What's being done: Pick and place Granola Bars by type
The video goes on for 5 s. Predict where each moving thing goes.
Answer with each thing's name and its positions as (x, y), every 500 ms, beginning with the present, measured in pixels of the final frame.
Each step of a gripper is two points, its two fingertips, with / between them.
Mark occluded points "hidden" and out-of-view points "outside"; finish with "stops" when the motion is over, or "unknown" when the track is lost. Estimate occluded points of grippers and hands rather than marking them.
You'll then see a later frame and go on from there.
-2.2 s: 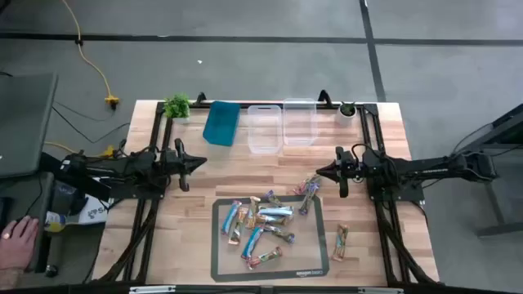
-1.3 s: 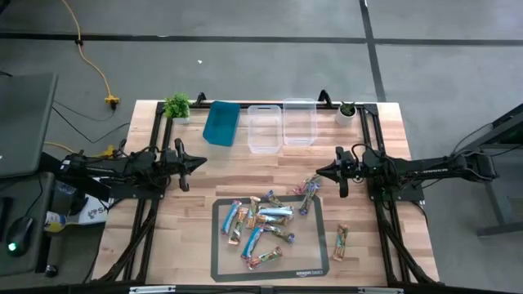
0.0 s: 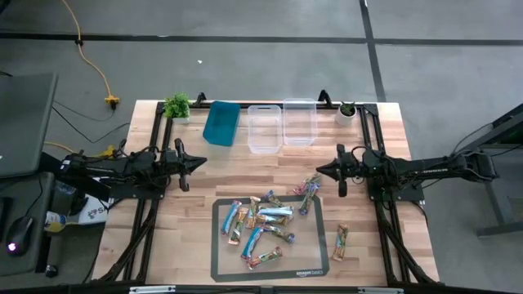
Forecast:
robot's right gripper: (316, 169)/(316, 169) (316, 165)/(316, 165) (316, 162)/(316, 162) (321, 156)/(321, 156) (336, 153)/(336, 153) (340, 180)/(340, 180) (350, 226)/(350, 226) (353, 246)/(353, 246) (345, 244)/(352, 243) (335, 237)/(347, 236) (339, 239)/(351, 239)

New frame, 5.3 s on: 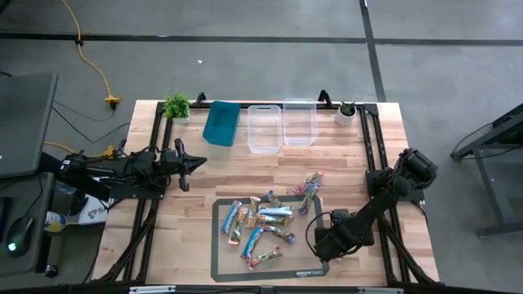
orange-ended granola bar: hidden hidden hidden (341, 243) (341, 244) (339, 244) hidden hidden hidden (292, 109) (309, 110)
robot's right gripper: (338, 238)/(350, 238) (340, 238)/(352, 237) (335, 240)/(347, 239) (336, 239)/(347, 239) (335, 241)/(342, 241) (332, 243)/(335, 243) (321, 243)/(323, 242) (287, 215)/(289, 214) (267, 154)/(268, 153) (283, 110)/(285, 110) (307, 110)/(309, 110)

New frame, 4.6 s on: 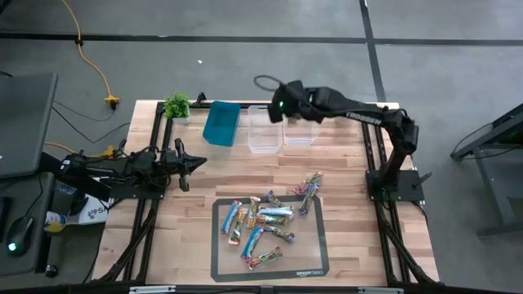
orange-ended granola bar: (292, 109) (309, 112) (307, 119) (304, 123) stops
robot's right gripper: (289, 105)/(291, 105) (306, 114)/(308, 114) (304, 118)/(307, 118) (296, 117)/(303, 114) (286, 132)/(291, 126) (310, 169)/(311, 160) (309, 193)/(304, 185) (312, 199)/(307, 192) (310, 202)/(306, 195) stops

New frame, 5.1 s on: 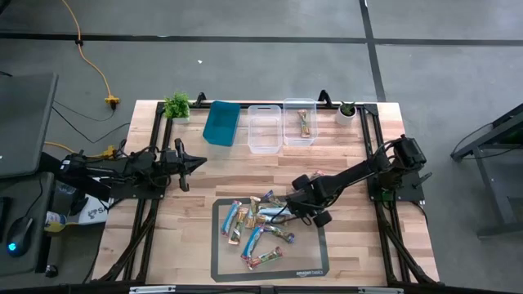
blue-ended granola bar: hidden hidden (269, 195) (253, 141) (229, 112) (224, 112) (225, 115) (226, 119) (224, 121) stops
robot's right gripper: (309, 206)/(305, 199) (305, 203)/(304, 200) (277, 197)/(277, 194) (242, 136)/(244, 133) (225, 105)/(227, 104) (211, 102)/(214, 102) (220, 108)/(222, 109) (224, 112)/(226, 113) (220, 112)/(227, 113) (217, 104)/(224, 103) (230, 137)/(232, 128)

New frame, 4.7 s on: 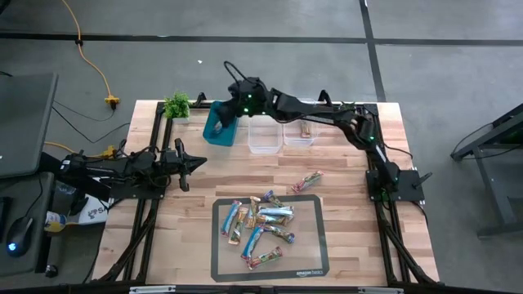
red-ended granola bar: (307, 183) (307, 183) (307, 183) (307, 183) (307, 183) (307, 182) (308, 183) (308, 184) (293, 186) (267, 182) (240, 160)
robot's right gripper: (214, 111)/(219, 106) (250, 145)/(252, 134) (290, 165)/(289, 155) (309, 182)/(307, 174) (304, 185)/(301, 177) (305, 187)/(302, 179) (301, 188)/(299, 180) (298, 187)/(298, 182) (288, 189)/(289, 184) (259, 180)/(260, 175) (231, 159)/(232, 156)

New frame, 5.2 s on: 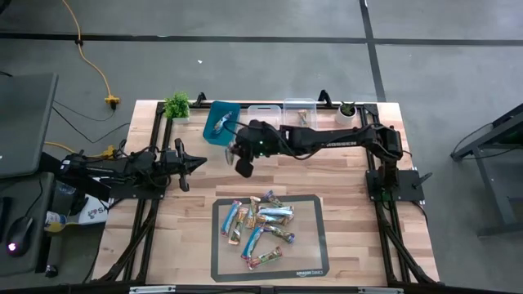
red-ended granola bar: (232, 151) hidden (270, 118) (272, 127) (272, 130) (273, 131) hidden hidden (273, 131) stops
robot's right gripper: (230, 150)/(231, 147) (253, 116)/(255, 115) (269, 114)/(272, 114) (273, 121)/(275, 121) (270, 127)/(274, 126) (263, 124)/(270, 121) (260, 124)/(266, 119) (261, 153)/(264, 147) (261, 186)/(264, 177) (267, 207)/(270, 197) (279, 212)/(280, 202)

